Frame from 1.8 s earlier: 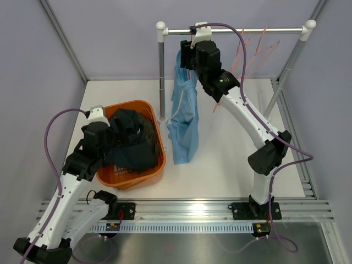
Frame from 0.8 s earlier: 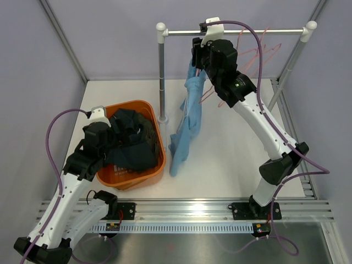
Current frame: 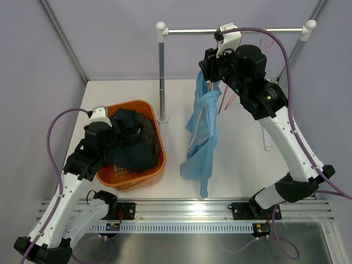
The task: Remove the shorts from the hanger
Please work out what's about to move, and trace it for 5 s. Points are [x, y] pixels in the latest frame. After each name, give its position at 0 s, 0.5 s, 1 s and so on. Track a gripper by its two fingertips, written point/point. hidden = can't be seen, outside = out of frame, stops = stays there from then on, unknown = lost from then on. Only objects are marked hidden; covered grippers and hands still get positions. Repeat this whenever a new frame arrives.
light blue shorts: [202, 132] [221, 154] [229, 162] [227, 162] [231, 162] [236, 163] [212, 170] stops
pink wire hanger: [212, 82] [222, 104] [223, 113] [223, 114] [223, 114] [224, 117] [205, 146] stops
robot's left gripper: [107, 136]/[128, 131] [127, 118]/[147, 117] [166, 104]/[186, 108] [189, 111]/[208, 118] [194, 107]/[194, 107] [192, 98]/[192, 98] [189, 112]/[189, 112] [187, 110]/[187, 110] stops
robot's right gripper: [200, 63]/[209, 59] [204, 90]/[211, 84] [205, 104]/[211, 97] [205, 104]/[212, 98] [206, 105]/[212, 98] [211, 109]/[216, 102] [217, 95]/[217, 95] [216, 110]/[224, 107] [217, 136]/[227, 133] [215, 142]/[226, 140] [212, 146]/[223, 144]

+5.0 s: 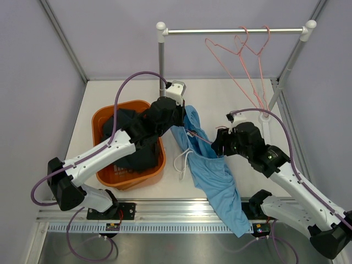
pink wire hanger: [205, 146] [202, 147] [202, 146] [202, 146] [202, 147] [202, 148] [201, 148] [202, 147] [206, 144] [212, 142] [214, 140]
robot's left gripper: [185, 111]/[186, 111] [185, 111]/[185, 111] [185, 111]/[185, 111] [185, 111]/[185, 111] [185, 111]/[185, 111] [185, 111]/[185, 111] [184, 112]/[184, 112] [184, 112]/[184, 112] [185, 106]/[186, 106] [179, 96]/[179, 96] [182, 107]/[182, 107]
robot's right gripper: [212, 145]/[223, 143] [207, 142]/[217, 140] [209, 144]/[219, 142] [208, 141]/[218, 139] [207, 141]/[216, 138] [201, 145]/[208, 141] [202, 144]/[206, 142] [203, 144]/[204, 144] [211, 139]/[212, 138] [219, 140]/[220, 140] [222, 138]/[222, 137]

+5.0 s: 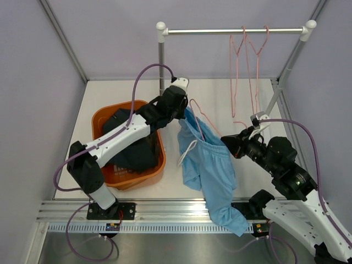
light blue shorts: [210, 172] [208, 179] [143, 92] [93, 101] [132, 134] [134, 138] [138, 139] stops
pink wire hanger: [214, 140] [218, 119] [224, 107] [225, 111] [225, 113] [225, 113] [223, 114] [218, 117] [211, 101] [207, 75] [211, 64]
orange laundry basket: [129, 144] [129, 144] [129, 144] [129, 144] [130, 144] [133, 142] [137, 139] stops
robot's left gripper: [182, 109]/[182, 109] [192, 123]/[192, 123] [109, 34]/[109, 34] [90, 51]/[91, 51] [121, 74]/[121, 74] [129, 127]/[130, 127] [149, 138]/[152, 134] [132, 136]/[146, 126] [117, 114]/[135, 106] [113, 111]/[132, 104] [112, 110]/[132, 104]
robot's right gripper: [222, 137]/[222, 137] [224, 112]/[225, 111] [231, 98]/[232, 98] [231, 102]/[232, 102] [231, 103]/[232, 103] [230, 104]/[231, 104] [230, 105]/[231, 105] [221, 108]/[222, 108] [213, 90]/[214, 90] [209, 60]/[209, 60] [213, 48]/[214, 48]

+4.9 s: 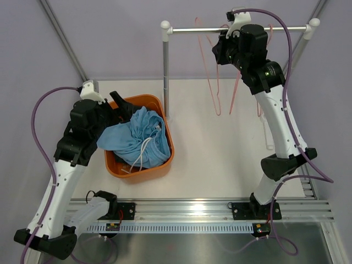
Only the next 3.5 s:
pink wire hanger: [212, 64] [207, 63] [207, 65] [208, 68] [218, 73] [211, 68] [216, 67] [211, 67]
robot's left gripper: [113, 110]/[132, 104] [113, 110]/[132, 104] [113, 111]/[132, 105] [115, 112]/[133, 106] [115, 112]/[134, 107] [115, 113]/[134, 108] [119, 117]/[138, 114] [122, 117]/[141, 115]
robot's right gripper: [214, 49]/[215, 49] [210, 48]/[211, 48] [208, 52]/[209, 51] [206, 52]/[207, 52] [205, 58]/[215, 56] [210, 63]/[231, 59] [227, 97]/[247, 96] [232, 110]/[252, 111]

